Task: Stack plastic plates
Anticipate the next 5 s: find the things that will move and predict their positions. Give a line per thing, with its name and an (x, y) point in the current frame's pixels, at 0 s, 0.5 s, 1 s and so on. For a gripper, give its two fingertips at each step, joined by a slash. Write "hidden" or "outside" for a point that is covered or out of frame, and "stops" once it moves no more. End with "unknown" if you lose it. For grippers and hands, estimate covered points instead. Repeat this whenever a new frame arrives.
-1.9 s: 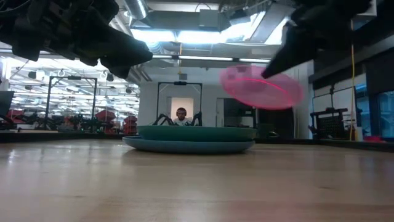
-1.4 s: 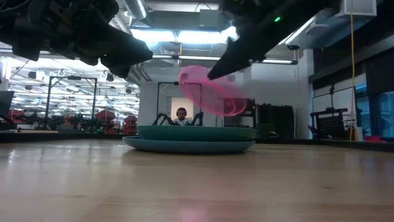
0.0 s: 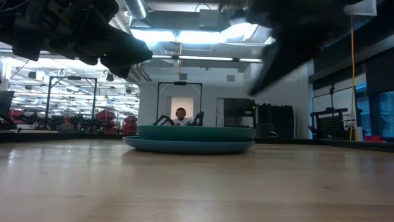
translucent orange plastic plate: hidden hidden hidden hidden (392, 157) (385, 157) (354, 137) (298, 97) (239, 107) (195, 117) hidden
robot's right gripper: (257, 90)/(252, 94) outside outside outside outside outside outside (306, 78)/(306, 78) (221, 85)/(221, 85) (200, 111)/(200, 111) (207, 108)/(207, 107)

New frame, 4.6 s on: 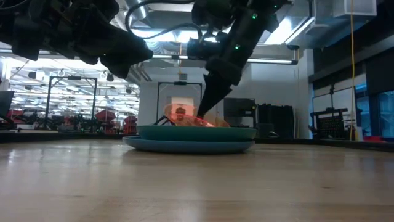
robot's left gripper: (153, 55)/(146, 46) (152, 42)/(146, 33) (135, 39)/(131, 33) (115, 62)/(110, 56) (106, 50)/(100, 45) (99, 50)/(93, 45) (99, 53)/(93, 48) (98, 49)/(91, 43) (98, 50)/(90, 43) (99, 47)/(91, 40) (94, 44)/(94, 44)
robot's right gripper: (201, 114)/(201, 113) (211, 100)/(211, 99) (250, 82)/(247, 85) (268, 68)/(267, 77) (270, 71)/(269, 80) (282, 46)/(277, 58) (289, 41)/(284, 53) (287, 46)/(282, 56) (302, 58)/(296, 68) (315, 53)/(308, 63) (316, 55)/(316, 55)

